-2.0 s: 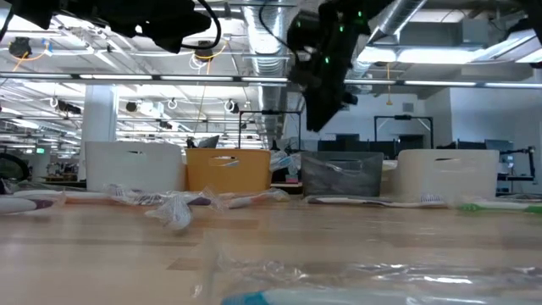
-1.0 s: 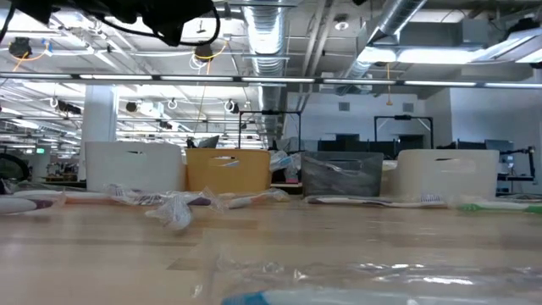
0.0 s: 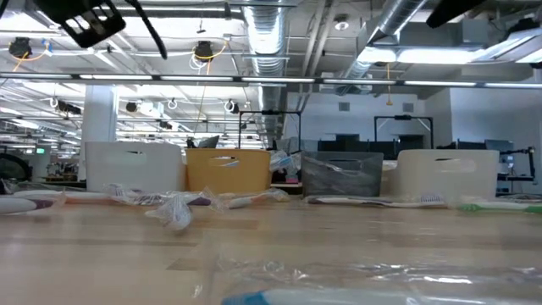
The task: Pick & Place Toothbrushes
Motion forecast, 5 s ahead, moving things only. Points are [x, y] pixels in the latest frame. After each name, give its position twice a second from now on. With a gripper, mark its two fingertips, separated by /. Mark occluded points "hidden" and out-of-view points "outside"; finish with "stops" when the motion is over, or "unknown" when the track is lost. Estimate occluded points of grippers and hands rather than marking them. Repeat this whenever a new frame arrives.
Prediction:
orange and white wrapped toothbrush: hidden hidden hidden hidden hidden hidden hidden hidden [3, 166] [23, 143] [105, 107]
robot's left gripper: [80, 11]/outside outside outside outside outside outside outside outside outside outside [118, 114]/[117, 113]
robot's right gripper: [429, 25]/[428, 24] [403, 36]/[404, 33] [374, 54]/[376, 50] [360, 57]/[362, 53] [361, 57]/[363, 53] [368, 66]/[367, 62] [363, 66]/[363, 63] [351, 61]/[353, 59] [350, 61]/[351, 60] [339, 72]/[336, 72] [284, 21]/[282, 27]

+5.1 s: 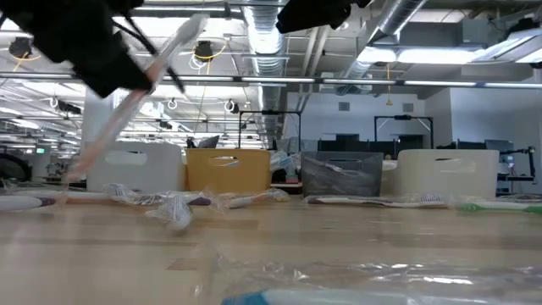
orange and white wrapped toothbrush: [135, 97] [201, 54] [219, 44] [228, 43] [233, 43] [234, 42] [239, 47] [260, 70] [298, 94] [339, 97] [380, 92]
robot's left gripper: [150, 91]/[150, 90] [217, 40]/[217, 39] [225, 25]/[225, 24] [236, 25]/[236, 25] [238, 25]/[238, 24] [238, 23]/[238, 23] [239, 21]/[238, 15] [239, 23]/[237, 9] [239, 24]/[237, 8] [239, 26]/[237, 10] [236, 34]/[233, 20]
robot's right gripper: [281, 23]/[280, 30] outside/[261, 1] outside outside outside outside outside [246, 19]/[246, 20] [276, 54]/[276, 54] [317, 69]/[317, 69] [346, 68]/[346, 68]

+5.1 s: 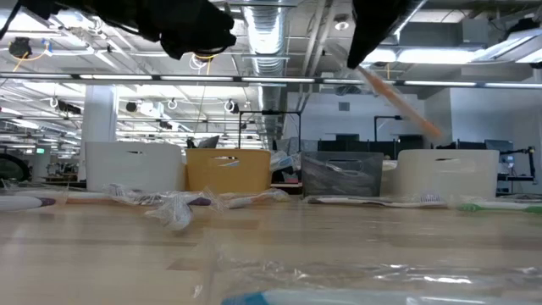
orange and white wrapped toothbrush: [385, 91] [408, 77] [430, 63] [443, 64] [441, 88] [438, 110] [433, 129] [434, 142] [435, 143] [434, 146] [425, 158]
robot's left gripper: [234, 38]/[232, 24] [228, 54]/[225, 41] stops
robot's right gripper: [350, 67]/[350, 67] [376, 53]/[376, 53] [402, 19]/[402, 19] [419, 41]/[419, 41] [417, 66]/[417, 66] [410, 88]/[410, 88] [406, 108]/[406, 108] [411, 128]/[411, 128] [414, 132]/[414, 132] [414, 133]/[414, 133] [407, 157]/[408, 157]

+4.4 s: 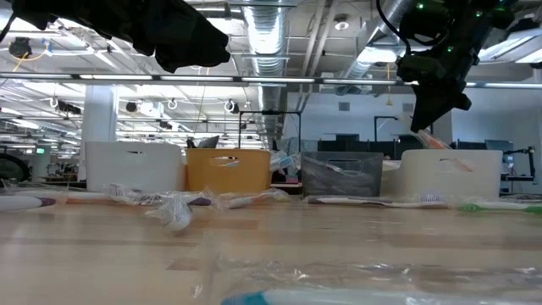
orange and white wrapped toothbrush: [435, 144] [427, 156] [420, 166] [419, 170] stops
robot's right gripper: [414, 132]/[414, 132] [411, 154]/[411, 154] [404, 158]/[406, 159] [402, 158]/[407, 159] [402, 158]/[407, 159] [404, 158]/[409, 159] [396, 140]/[401, 141] [389, 83]/[391, 87] [398, 65]/[394, 71] [389, 105]/[381, 105] [380, 147]/[374, 146]

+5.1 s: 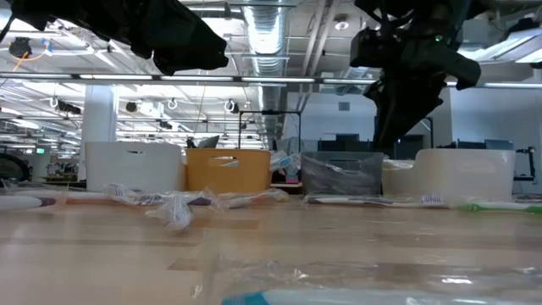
purple and white wrapped toothbrush: [377, 202] [377, 202] [377, 202] [377, 202] [377, 202] [377, 202] [377, 202] [378, 202] [378, 202] [378, 202] [365, 192]
robot's right gripper: [382, 148]/[377, 148] [386, 169]/[382, 168] [384, 195]/[382, 192] [388, 193]/[387, 190] [387, 193]/[386, 190] [385, 193]/[385, 190] [388, 197]/[388, 194] [385, 198]/[385, 196] [393, 218]/[393, 215] [389, 211]/[389, 211] [385, 195]/[385, 195]

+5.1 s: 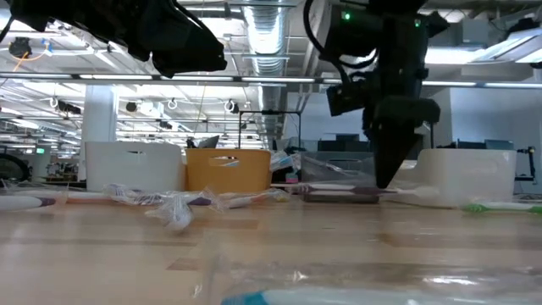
purple and white wrapped toothbrush: [362, 190] [354, 158] [354, 128] [354, 102] [352, 84] [343, 94] [333, 105] [329, 124] [332, 139] [331, 165] [332, 168]
robot's left gripper: [225, 64]/[221, 51] [225, 64]/[221, 51] [225, 64]/[221, 51] [225, 65]/[221, 53] [224, 67]/[220, 54] [223, 69]/[219, 57] [221, 74]/[216, 63] [219, 78]/[215, 67] [219, 79]/[214, 67] [216, 83]/[212, 73] [216, 84]/[212, 73]
robot's right gripper: [381, 188]/[381, 188] [374, 155]/[374, 155] [371, 124]/[371, 124] [369, 100]/[369, 100] [366, 69]/[366, 69] [363, 69]/[363, 69] [339, 92]/[339, 92] [334, 122]/[334, 122] [335, 138]/[335, 138] [335, 170]/[335, 170] [338, 172]/[338, 172]

